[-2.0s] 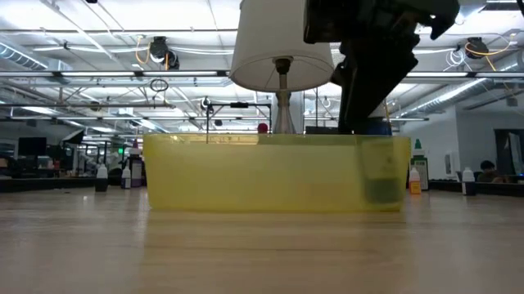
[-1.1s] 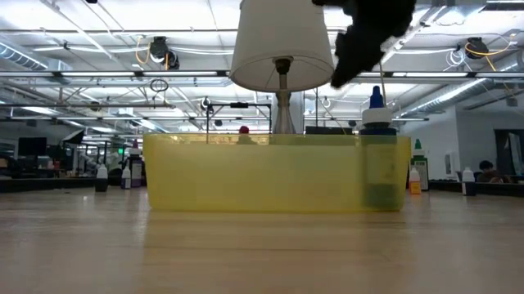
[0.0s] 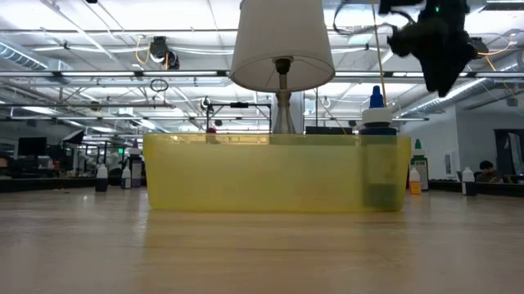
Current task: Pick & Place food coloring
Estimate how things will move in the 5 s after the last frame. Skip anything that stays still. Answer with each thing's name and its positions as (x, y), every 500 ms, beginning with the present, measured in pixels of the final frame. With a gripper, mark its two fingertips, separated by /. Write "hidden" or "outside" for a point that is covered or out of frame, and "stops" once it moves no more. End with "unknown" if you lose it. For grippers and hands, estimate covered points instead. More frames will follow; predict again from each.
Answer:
robot's right gripper: (434, 90)/(444, 92) (458, 142)/(470, 142) (455, 161)/(469, 160) (461, 177)/(475, 176) (458, 178)/(472, 177) (459, 188)/(474, 187) (458, 187)/(470, 186) (460, 187)/(471, 186) (461, 187)/(472, 186) (458, 187)/(469, 186) (460, 187)/(466, 186)

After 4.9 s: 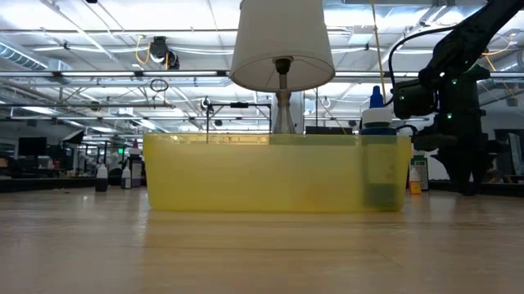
small dark bottle with white cap: (468, 182) (442, 153) (405, 115) (328, 62) (265, 80) hidden hidden hidden hidden hidden hidden
robot's right gripper: (459, 187)/(467, 186) (458, 185)/(462, 185) (386, 110)/(388, 114) (317, 53)/(317, 57) (262, 112)/(262, 114) (272, 181)/(272, 181) (282, 185)/(281, 184) (291, 185)/(291, 184) (292, 186)/(291, 184) (296, 191)/(295, 188) (293, 151)/(292, 150)

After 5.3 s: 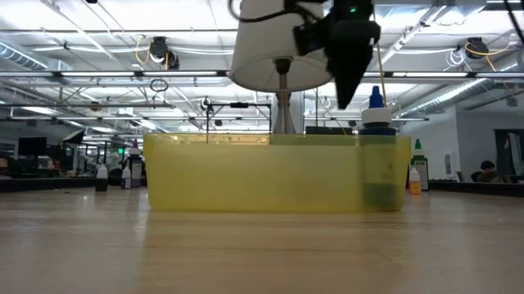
small orange bottle with white cap: (414, 180) (414, 180) (414, 180) (414, 180) (414, 180) (414, 180) (414, 180) (414, 180) (413, 177) (409, 160) (355, 101)
robot's right gripper: (347, 104)/(345, 105) (400, 106)/(404, 104) (421, 134)/(430, 132) (412, 165)/(421, 163) (410, 185)/(418, 181) (412, 184)/(419, 180) (414, 183)/(420, 180) (414, 183)/(420, 180) (416, 182)/(417, 181) (408, 169)/(409, 168) (355, 95)/(355, 96)

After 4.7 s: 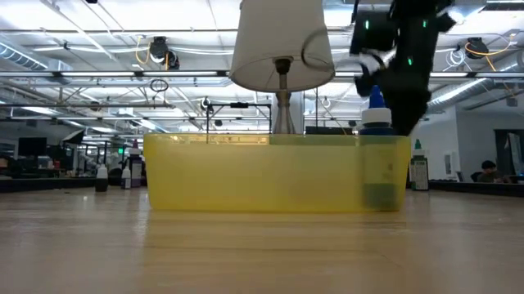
small orange bottle with white cap: (402, 131) (324, 82) (269, 135) hidden hidden hidden hidden hidden hidden hidden hidden
robot's right gripper: (393, 143)/(394, 143) (325, 88)/(326, 89) (271, 141)/(270, 141) (287, 172)/(286, 172) (305, 188)/(303, 187) (303, 185)/(299, 184) (305, 105)/(303, 109) (364, 106)/(366, 104) (384, 148)/(391, 146) (382, 165)/(390, 163) (382, 179)/(390, 175)

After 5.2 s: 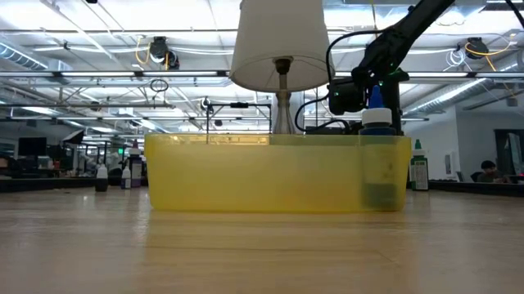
large blue-capped food coloring bottle: (379, 148) (379, 148) (379, 148) (379, 148) (379, 148) (379, 148) (379, 148) (379, 148) (381, 147) (374, 148) (367, 149)
robot's right gripper: (383, 179)/(390, 175) (384, 178)/(389, 176) (376, 167)/(378, 166) (339, 82)/(339, 84) (338, 111)/(337, 111) (320, 129)/(319, 129) (339, 132)/(336, 132) (348, 165)/(346, 165) (348, 176)/(346, 176) (345, 176)/(341, 177) (329, 143)/(327, 146)

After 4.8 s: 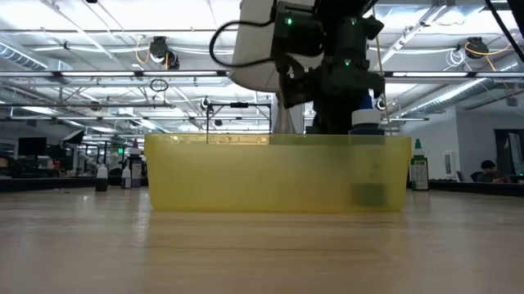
robot's right gripper: (338, 165)/(334, 167) (337, 104)/(336, 111) (389, 87)/(393, 85) (404, 108)/(419, 105) (407, 141)/(422, 139) (404, 146)/(420, 143) (406, 146)/(422, 143) (409, 139)/(426, 137) (406, 142)/(423, 138) (403, 146)/(421, 143) (405, 158)/(422, 153)

